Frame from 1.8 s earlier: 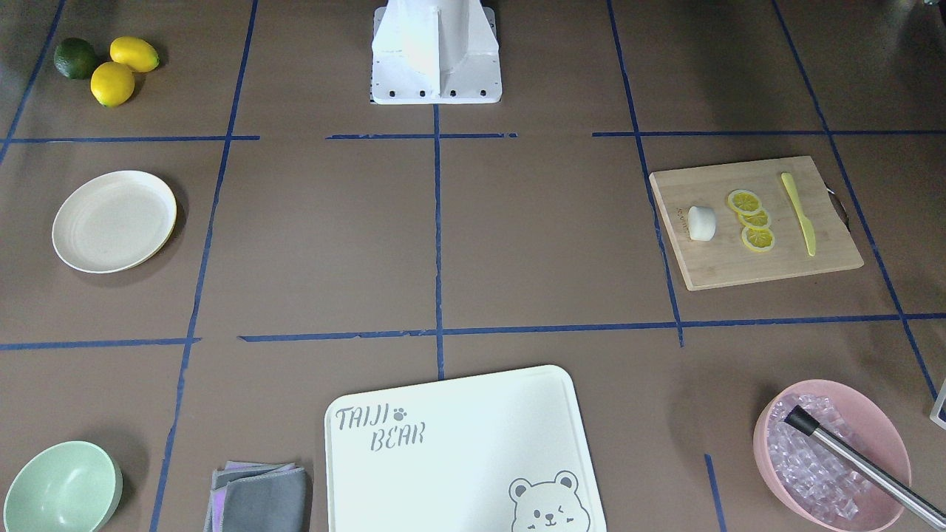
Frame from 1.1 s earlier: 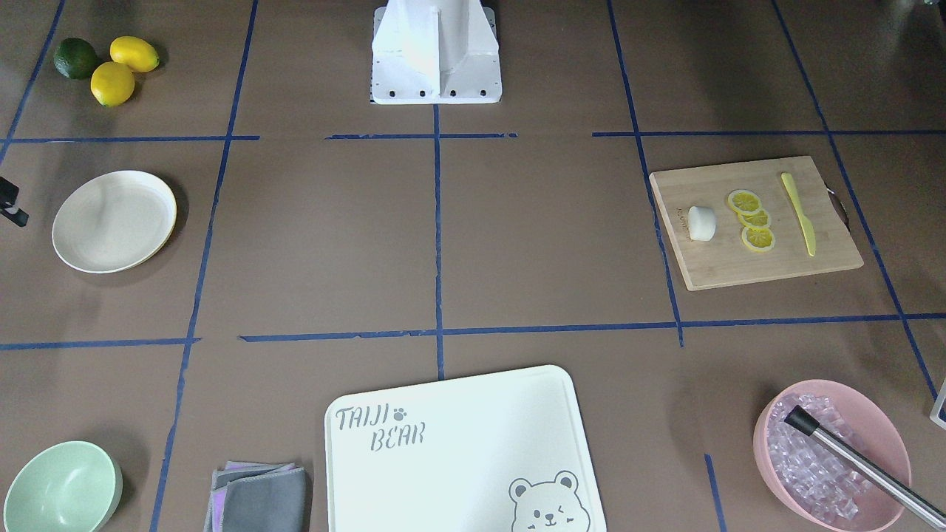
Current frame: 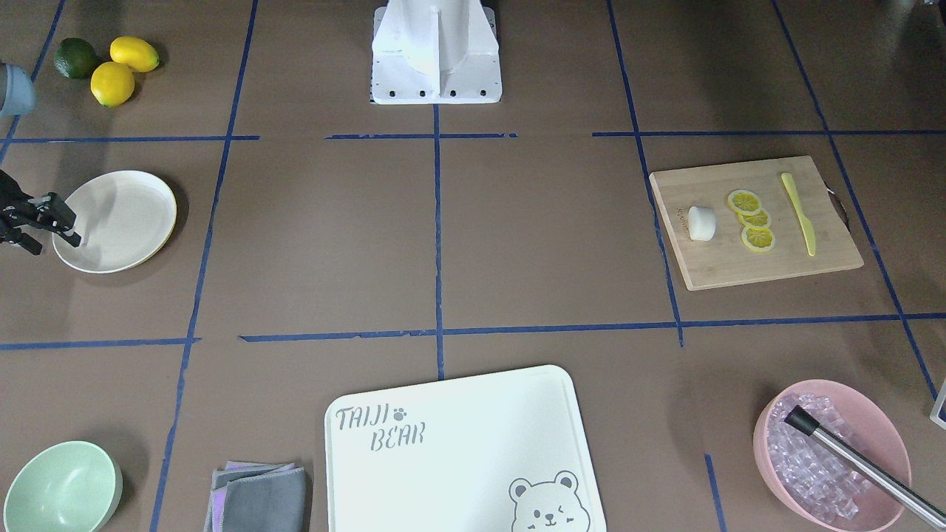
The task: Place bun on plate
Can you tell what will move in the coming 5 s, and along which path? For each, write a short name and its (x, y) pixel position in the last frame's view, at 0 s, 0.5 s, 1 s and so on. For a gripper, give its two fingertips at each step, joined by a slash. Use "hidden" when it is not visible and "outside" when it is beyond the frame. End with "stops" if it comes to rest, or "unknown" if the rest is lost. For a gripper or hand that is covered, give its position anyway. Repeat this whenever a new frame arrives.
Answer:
round white plate: (114, 222) (129, 221) (181, 228) (259, 242) (381, 246) (421, 245) (433, 243) (445, 241) stops
robot's left gripper: outside outside outside outside outside outside outside outside (929, 171)/(881, 159) (876, 195)/(823, 184) (793, 218)/(739, 205)
robot's right gripper: (80, 244)/(46, 251) (76, 239)/(70, 241) (106, 238)/(104, 239) (197, 258)/(195, 259) (333, 259)/(331, 260) (391, 248)/(388, 248) (401, 242)/(392, 245) (394, 229)/(347, 234) (302, 256)/(243, 260) (134, 274)/(65, 284) outside

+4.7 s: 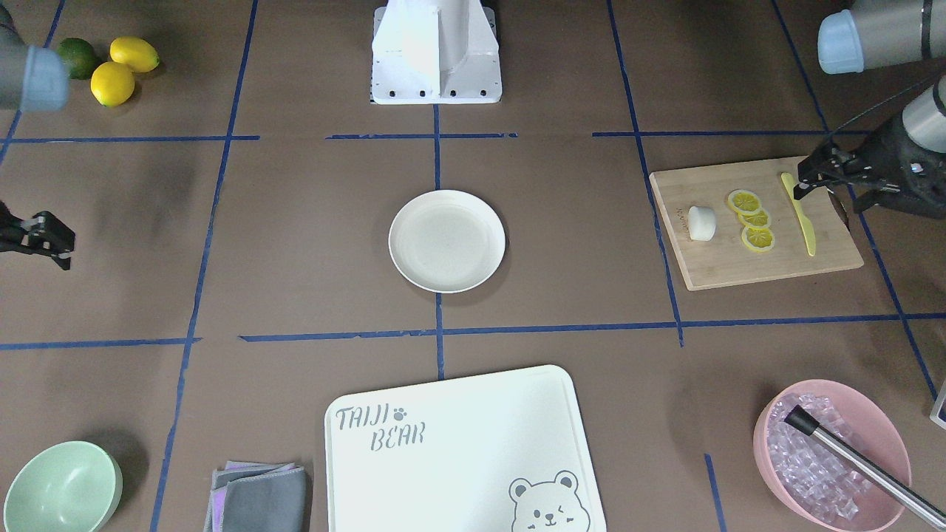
small white bun: (702, 223) (702, 223) (702, 223) (702, 223) (702, 223) (702, 223) (702, 223) (694, 219) (676, 211) (617, 215) (546, 222)
robot's left gripper: (853, 206)/(799, 194) (767, 221)/(713, 208) (747, 225)/(694, 215) (737, 231)/(687, 224) (726, 229)/(681, 223) (723, 227)/(681, 222) (716, 226)/(685, 223) (700, 222)/(688, 220) (677, 211)/(665, 210) (583, 203)/(571, 202) (472, 213)/(460, 214)
robot's right gripper: (68, 266)/outside outside outside stops

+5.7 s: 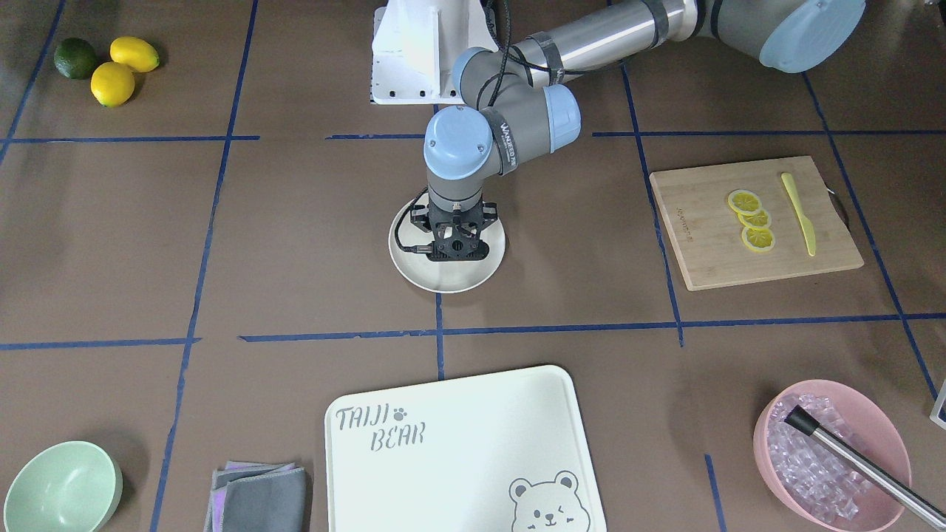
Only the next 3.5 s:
robot's left gripper: (462, 233)/(443, 233) (474, 227)/(426, 228) (515, 208)/(464, 207) (676, 211)/(623, 200) (887, 198)/(831, 187) outside/(941, 159) outside outside

